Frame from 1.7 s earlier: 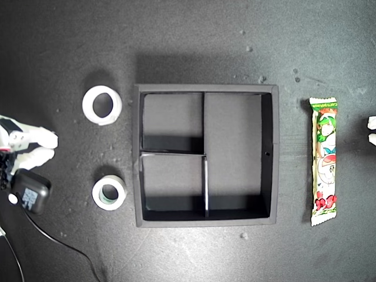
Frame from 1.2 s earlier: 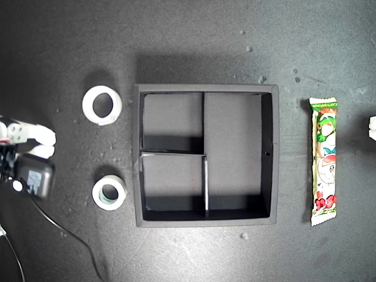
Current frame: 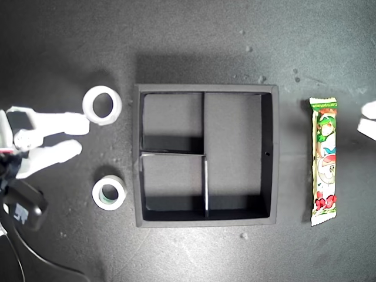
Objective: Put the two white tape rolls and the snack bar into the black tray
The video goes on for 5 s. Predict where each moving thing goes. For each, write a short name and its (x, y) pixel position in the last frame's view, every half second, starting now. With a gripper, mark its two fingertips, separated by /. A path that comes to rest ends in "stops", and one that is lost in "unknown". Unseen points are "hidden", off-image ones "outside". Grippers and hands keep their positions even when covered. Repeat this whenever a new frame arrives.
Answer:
large white tape roll: (102, 105) (102, 105) (102, 105) (101, 107) (97, 108) (107, 104) (163, 145) (178, 133) (170, 126) stops
snack bar in colorful wrapper: (324, 161) (324, 161) (324, 161) (324, 161) (322, 161) (318, 168) (325, 200) (266, 209) (245, 185) (225, 172) (224, 163)
left gripper: (88, 125)/(81, 147) (98, 112)/(83, 135) (107, 106)/(88, 130) (108, 108)/(92, 127) (100, 110)/(91, 121) (109, 112)/(99, 126) (163, 150)/(153, 163) (179, 136)/(170, 147) (175, 125)/(164, 140) (165, 125)/(143, 153) (98, 176)/(78, 201)
right gripper: (362, 110)/(358, 127) (329, 128)/(339, 137) (317, 136)/(333, 142) (318, 141)/(338, 147) (313, 154)/(339, 160) (296, 173)/(326, 178) (305, 211)/(335, 214) (244, 224)/(278, 227) (227, 204)/(263, 206) (242, 224)/(280, 219) (334, 200)/(344, 197)

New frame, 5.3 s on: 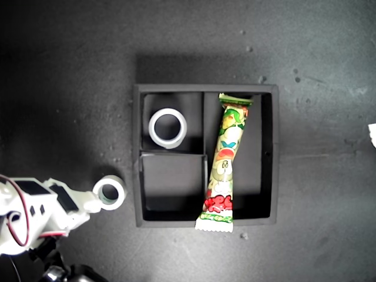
small white tape roll: (109, 192) (109, 192) (109, 192) (109, 192) (112, 196) (136, 210) (158, 196) (170, 191) stops
left gripper: (100, 204)/(88, 219) (116, 200)/(100, 219) (116, 197)/(98, 217) (115, 195)/(96, 215) (113, 198)/(104, 209) (138, 213)/(127, 226) (169, 197)/(151, 213) (178, 190)/(159, 213) (80, 151)/(71, 169) (50, 133)/(48, 144) (56, 131)/(55, 143)
right gripper: (369, 127)/(372, 139) outside outside outside (365, 128)/(365, 139) (364, 124)/(364, 134) (367, 125)/(368, 135) stops

